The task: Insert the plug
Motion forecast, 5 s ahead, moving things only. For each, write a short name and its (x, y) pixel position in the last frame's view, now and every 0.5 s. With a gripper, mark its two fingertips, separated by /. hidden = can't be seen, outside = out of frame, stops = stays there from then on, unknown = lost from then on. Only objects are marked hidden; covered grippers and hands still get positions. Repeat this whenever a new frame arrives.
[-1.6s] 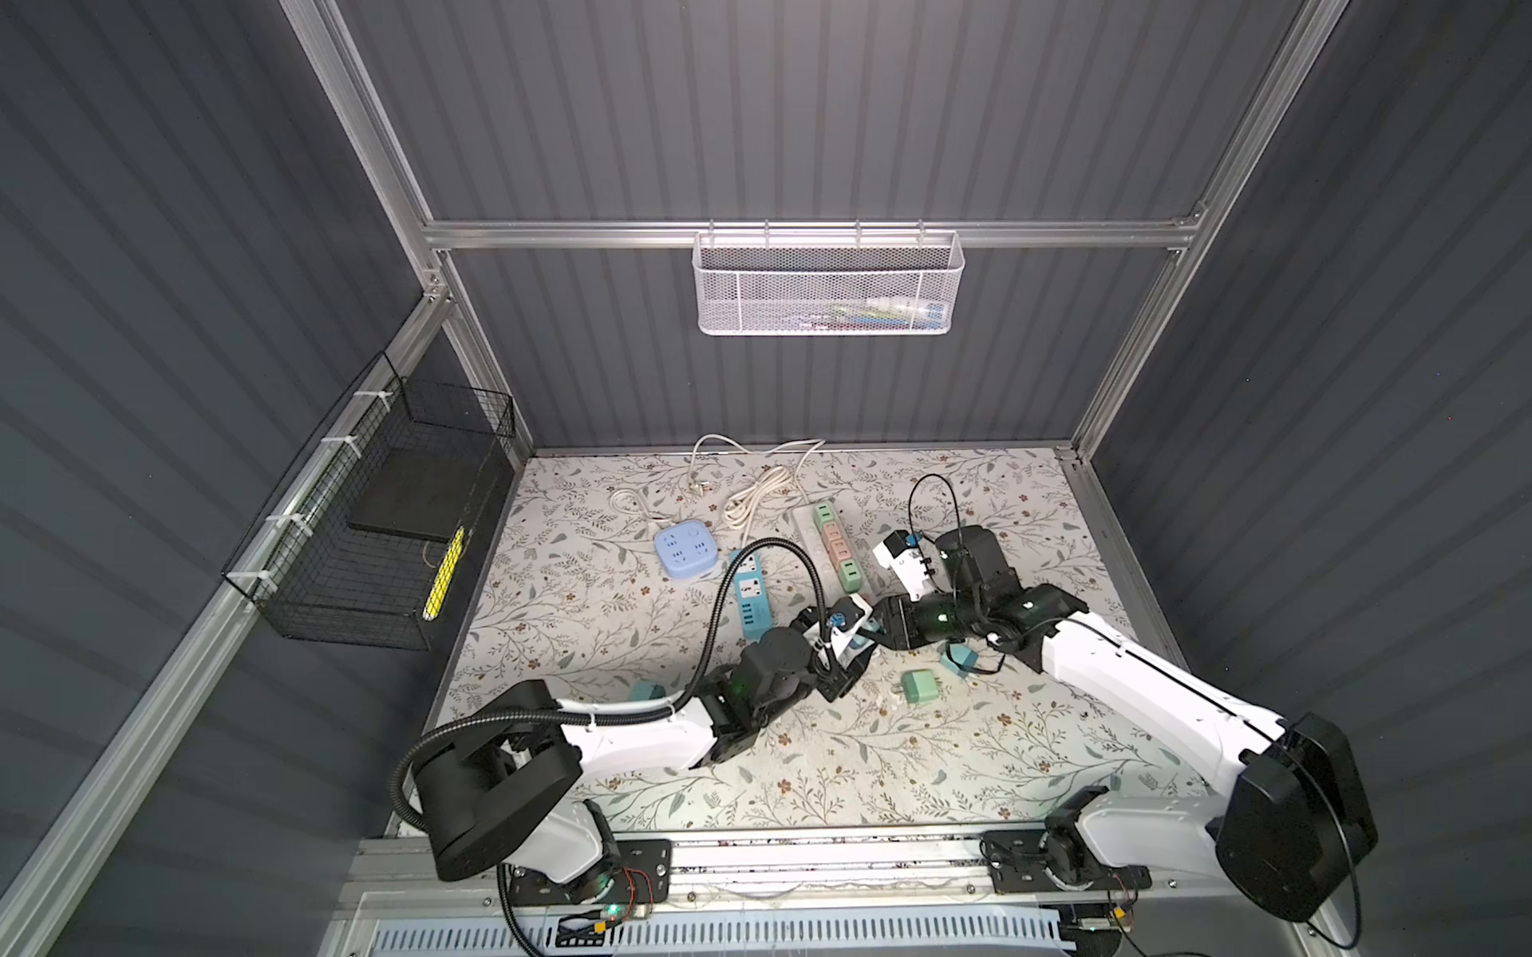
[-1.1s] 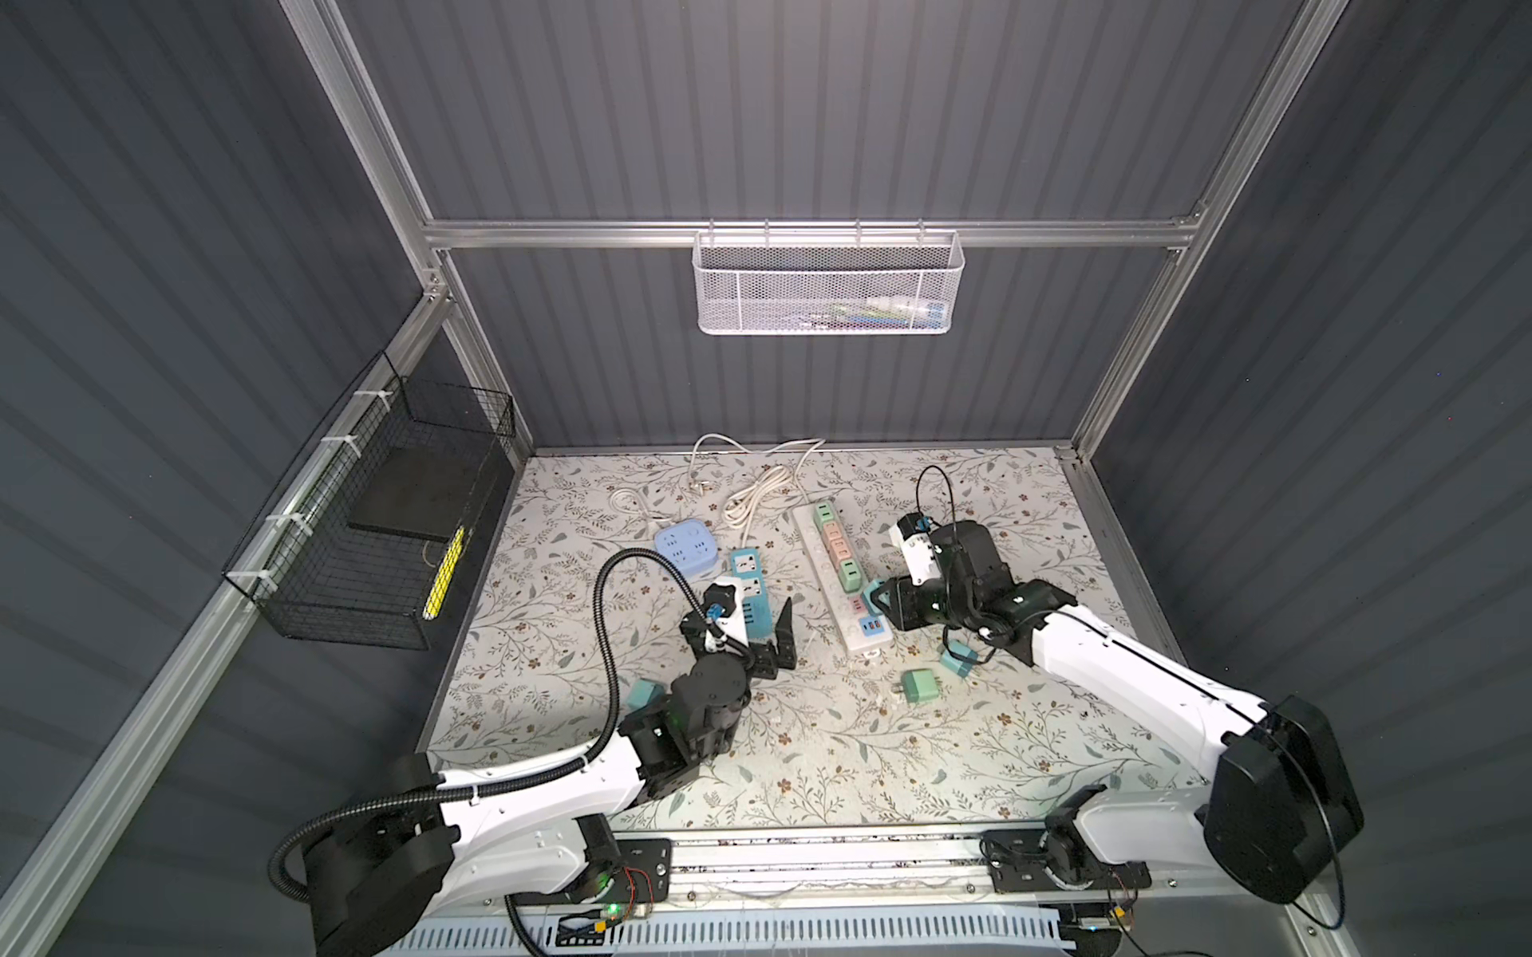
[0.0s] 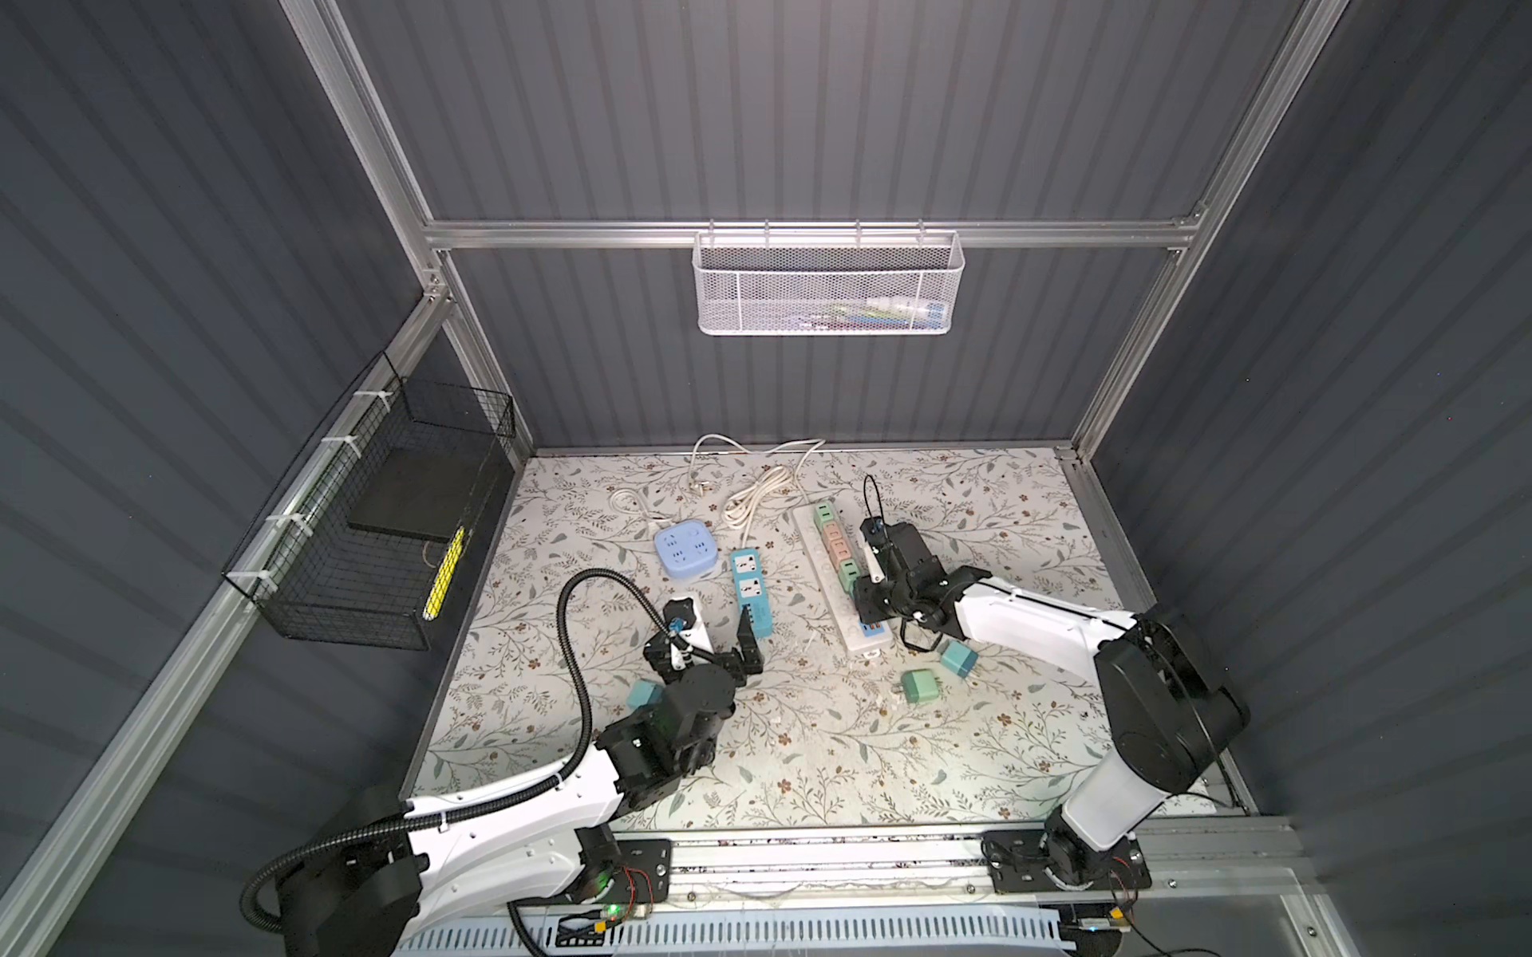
long white power strip: (840, 574) (840, 574) (840, 574) (840, 574) (840, 574) (839, 574) (837, 574) (836, 574) (840, 571) (877, 552) (902, 544)
robot's left gripper: (679, 617)/(744, 610) (678, 617)/(743, 609) (674, 616)/(740, 607) (673, 615)/(739, 606) (675, 614)/(740, 606) (679, 613)/(744, 606) (685, 610)/(750, 605) (691, 603)/(757, 599) (695, 598)/(761, 595) stops
robot's right gripper: (855, 595)/(870, 591) (853, 596)/(868, 592) (851, 600)/(866, 596) (839, 610)/(885, 595) (842, 600)/(894, 586) (857, 586)/(906, 578) (843, 605)/(897, 594) (839, 634)/(892, 620) (848, 625)/(898, 614) (881, 604)/(932, 599) (903, 593)/(956, 595)

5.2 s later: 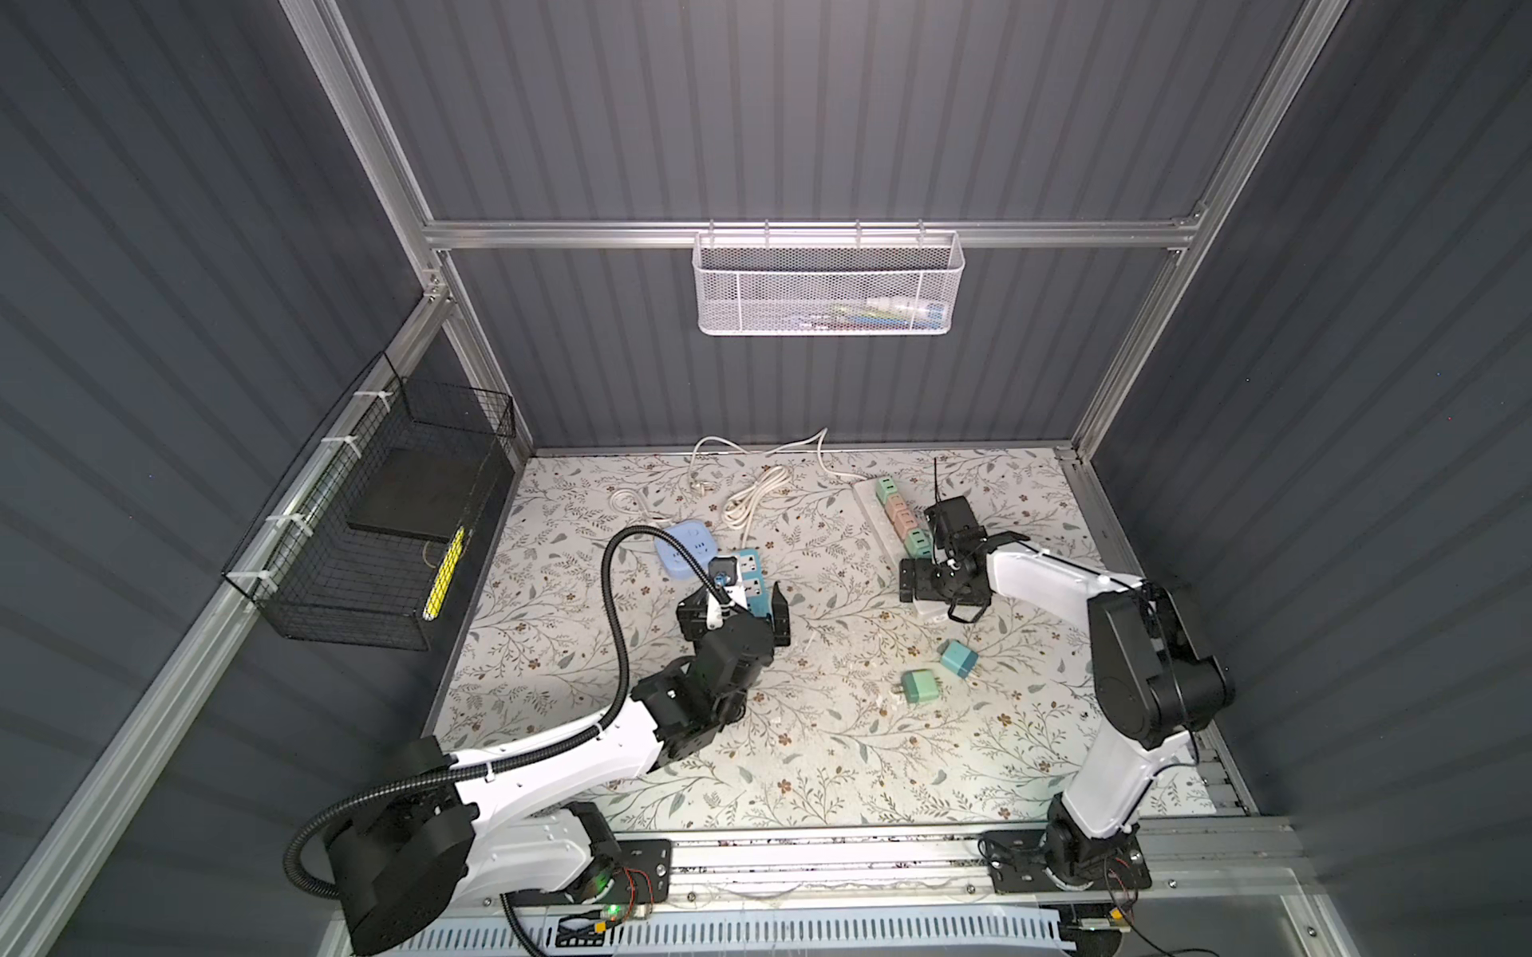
short blue power strip: (752, 591) (752, 591) (756, 592) (762, 597) (781, 607) (802, 614) stops
green plug: (919, 684) (919, 684) hidden hidden hidden hidden hidden (871, 682) hidden hidden hidden
robot's left gripper: (708, 587)/(774, 585) (717, 573)/(774, 570) (736, 596)/(777, 598) (750, 608)/(778, 606) (784, 638)/(812, 633) (791, 632)/(829, 625) (761, 590)/(810, 587) (797, 599)/(841, 612) (859, 624)/(888, 651) (862, 668)/(884, 700) (864, 671)/(878, 692)
robot's right gripper: (904, 589)/(958, 593) (903, 599)/(959, 603) (895, 640)/(950, 644) (891, 688)/(937, 686) (903, 692)/(940, 691) (899, 692)/(928, 689) (859, 688)/(887, 678) (879, 662)/(918, 652) (949, 634)/(988, 642) stops

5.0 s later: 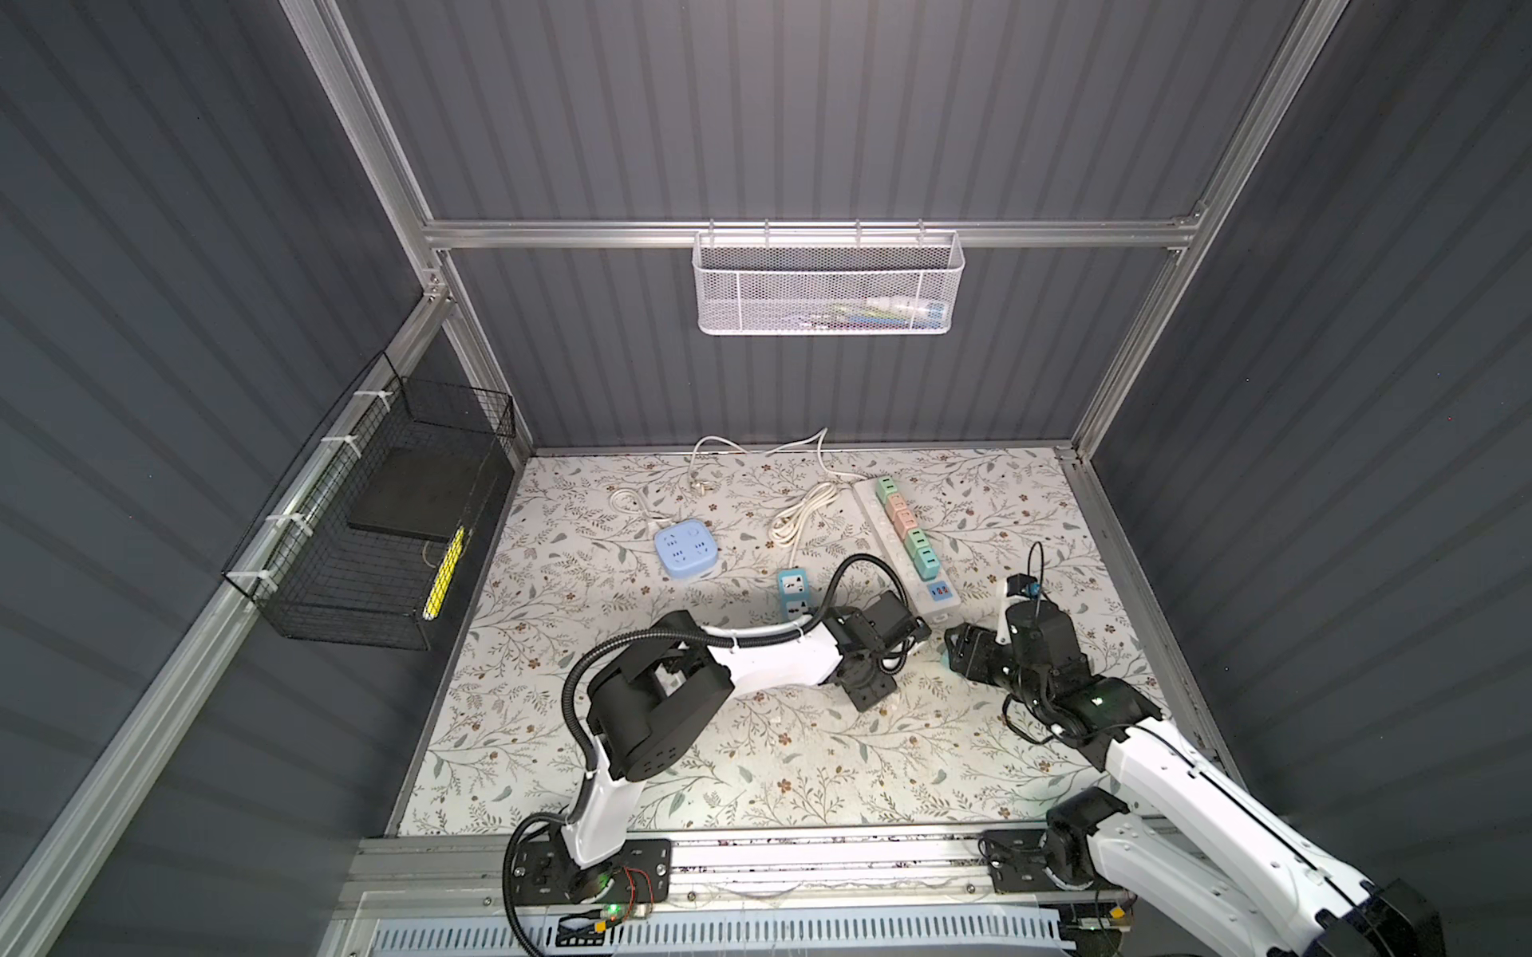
green plug: hidden hidden (858, 634) (854, 636) (852, 636) (839, 603) hidden hidden hidden hidden hidden
robot's left gripper: (864, 671)/(878, 692) (852, 643)/(870, 664) (845, 622)/(866, 643) (844, 622)/(864, 643) (839, 617)/(866, 644) (723, 607)/(788, 613) (666, 635)/(731, 618) (649, 643)/(713, 623) stops
robot's right gripper: (947, 634)/(986, 644) (922, 615)/(948, 617) (863, 618)/(882, 615) (850, 628)/(867, 624) (843, 627)/(853, 624) (831, 602)/(844, 598) (800, 568)/(816, 565) (798, 566)/(813, 564) stops

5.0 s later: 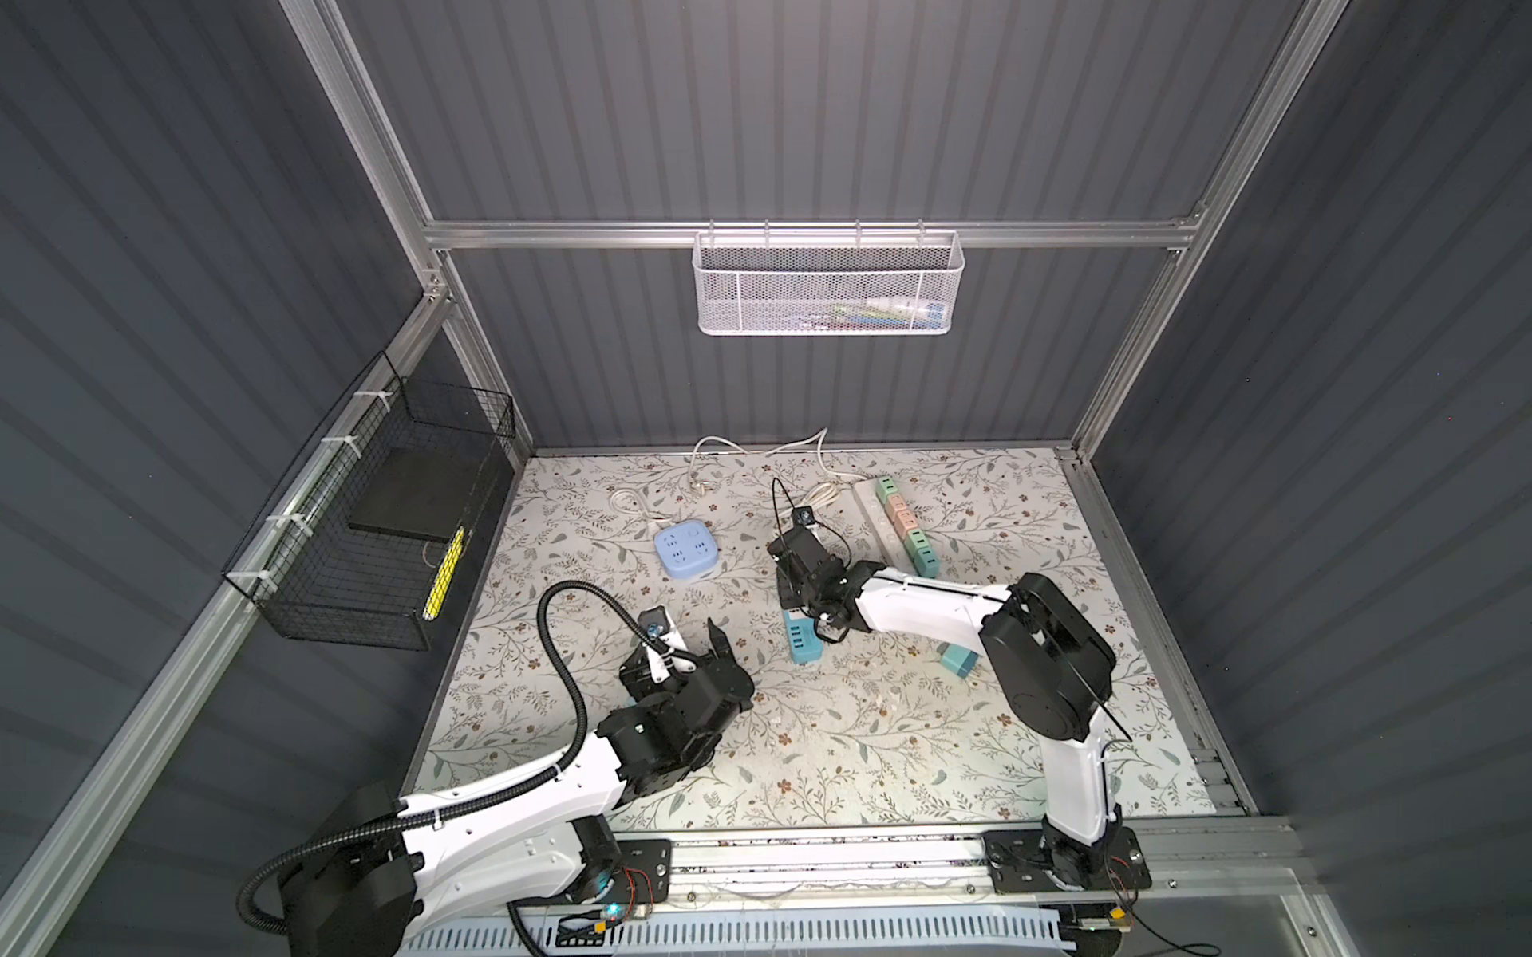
teal plug: (958, 658) (958, 658) (958, 658) (958, 658) (958, 658) (957, 659) (955, 660) hidden (912, 660) (898, 663) (881, 666)
robot's left gripper: (645, 644)/(709, 622) (647, 644)/(710, 623) (651, 634)/(716, 614) (659, 628)/(724, 610) (676, 619)/(741, 605) (704, 608)/(768, 600) (705, 607)/(770, 600) (715, 603)/(779, 598) (735, 602)/(799, 604) stops
robot's right gripper: (791, 575)/(806, 573) (788, 583)/(821, 576) (799, 558)/(833, 552) (800, 564)/(833, 558) (831, 564)/(871, 559) (940, 621)/(988, 637) (918, 646)/(960, 664) (897, 652)/(941, 669) (892, 633)/(934, 646) (867, 651)/(905, 658) (845, 655)/(881, 655)

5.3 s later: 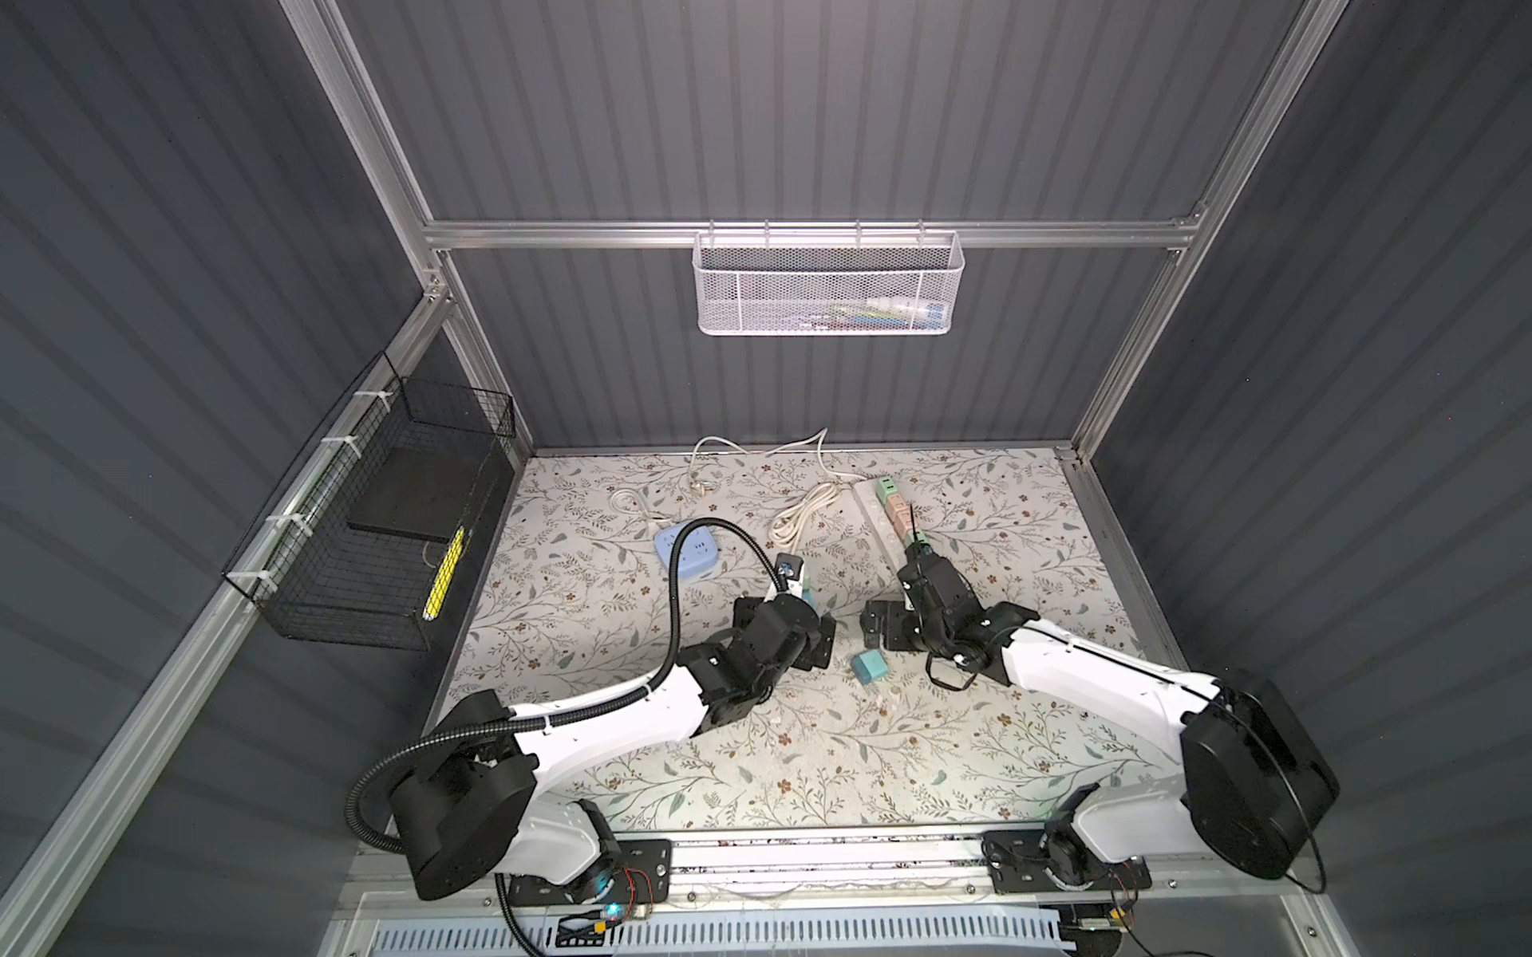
teal plug: (869, 668) (869, 668) hidden hidden hidden hidden hidden (860, 605) (866, 605) (865, 605) (846, 604)
robot's left gripper: (769, 602)/(828, 617) (807, 590)/(861, 613) (850, 627)/(885, 653) (860, 644)/(888, 675) (855, 656)/(878, 684) (859, 661)/(875, 681) (840, 608)/(861, 628) (839, 603)/(860, 623) (845, 599)/(866, 620) (844, 599)/(865, 620) (765, 565)/(831, 590)
robot's right gripper: (862, 620)/(918, 622) (911, 587)/(955, 592) (933, 586)/(975, 596) (936, 580)/(980, 592) (935, 581)/(980, 593) (936, 581)/(981, 594) (921, 589)/(961, 597) (882, 586)/(908, 583) (853, 601)/(873, 596) (849, 602)/(860, 599) (846, 593)/(857, 590)

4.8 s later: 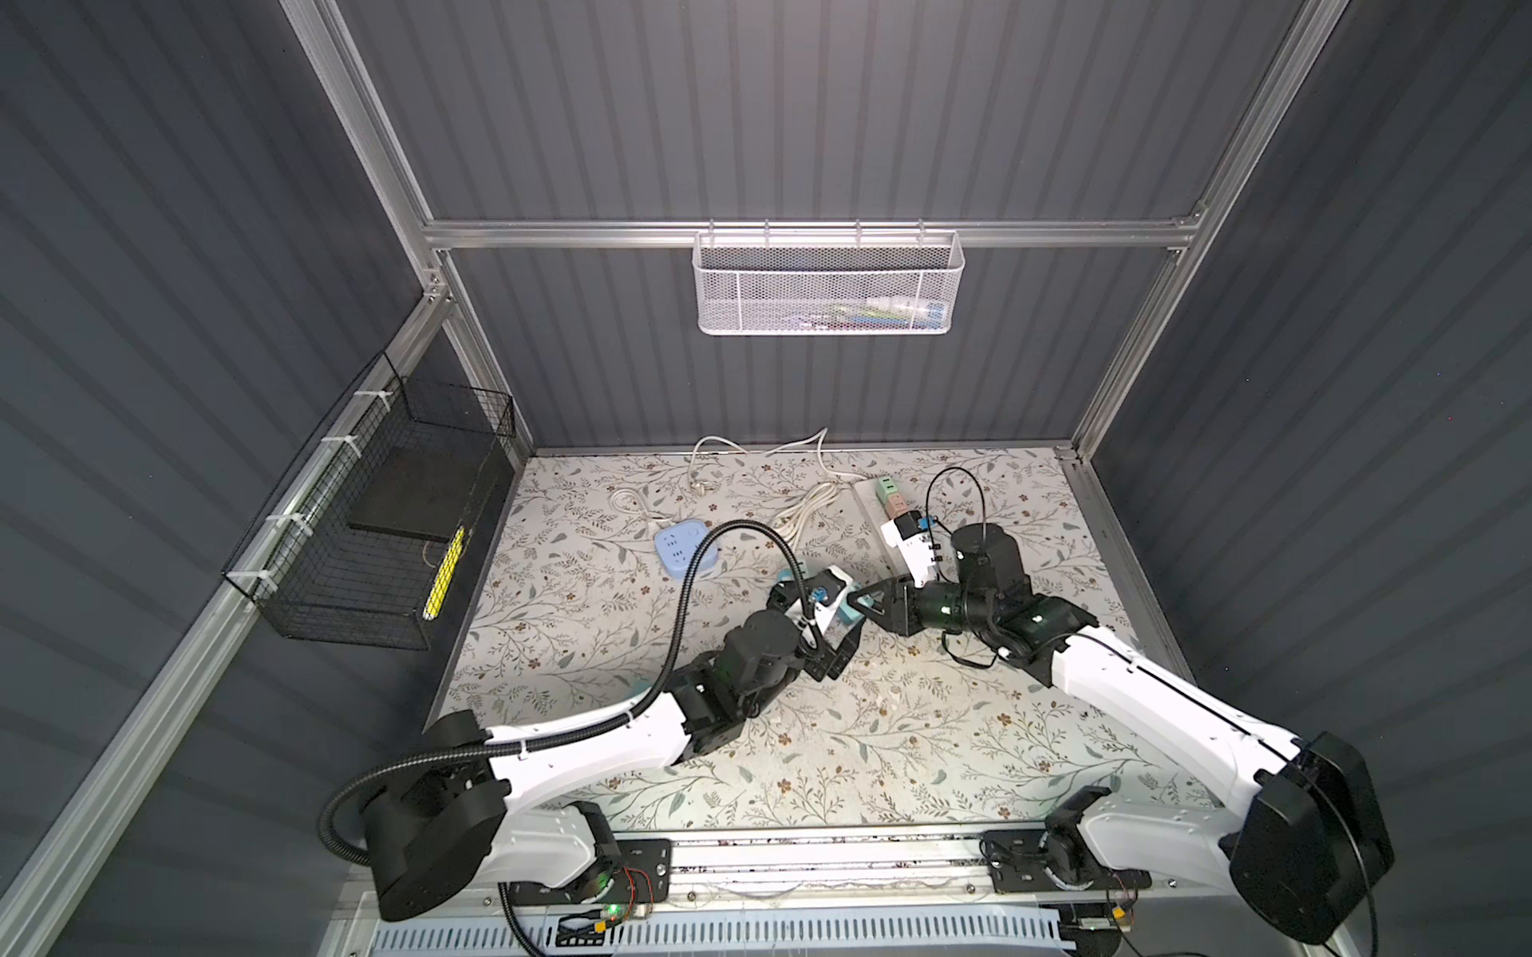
teal plug: (855, 608) (835, 601) (816, 598) hidden hidden hidden hidden hidden hidden hidden hidden
robot's left gripper: (818, 582)/(863, 619) (679, 587)/(745, 576) (640, 634)/(699, 606) (637, 637)/(695, 608) (635, 639)/(693, 609) (635, 639)/(693, 609) (635, 638)/(693, 610) (634, 638)/(693, 610) (635, 627)/(696, 601) (641, 612)/(703, 588) (646, 606)/(709, 583)
robot's right gripper: (849, 600)/(859, 597) (832, 596)/(845, 593) (810, 589)/(825, 587) (808, 591)/(823, 590) (806, 592)/(820, 591) (802, 594)/(817, 592) (798, 598)/(813, 595) (793, 609)/(821, 604) (772, 580)/(825, 569) (781, 639)/(825, 626) (796, 634)/(823, 625)

